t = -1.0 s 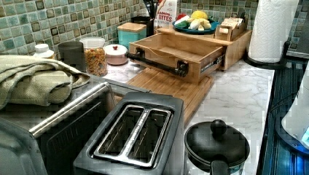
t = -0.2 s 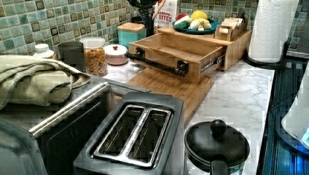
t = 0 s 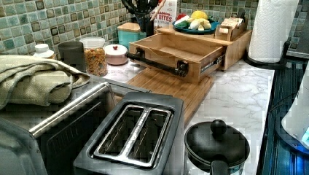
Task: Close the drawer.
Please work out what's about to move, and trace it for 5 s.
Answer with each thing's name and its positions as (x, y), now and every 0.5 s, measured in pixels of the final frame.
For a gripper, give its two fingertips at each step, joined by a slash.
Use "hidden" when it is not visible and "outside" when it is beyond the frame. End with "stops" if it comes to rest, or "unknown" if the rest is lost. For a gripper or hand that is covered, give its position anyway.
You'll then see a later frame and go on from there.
wooden drawer with black handle: (175, 55) (175, 55) (175, 55) (175, 55) (175, 55) (175, 55) (177, 54) (184, 50) (196, 44) (199, 43) (199, 43)
black robot gripper: (144, 33)/(146, 33) (144, 49)/(146, 48) (142, 65)/(145, 65) (140, 70)/(142, 69) (146, 72)/(149, 71) (147, 71)/(149, 70) (149, 70)/(152, 69) (158, 65)/(160, 65) (173, 57)/(176, 56) (177, 55)/(180, 54) (177, 55)/(180, 54)

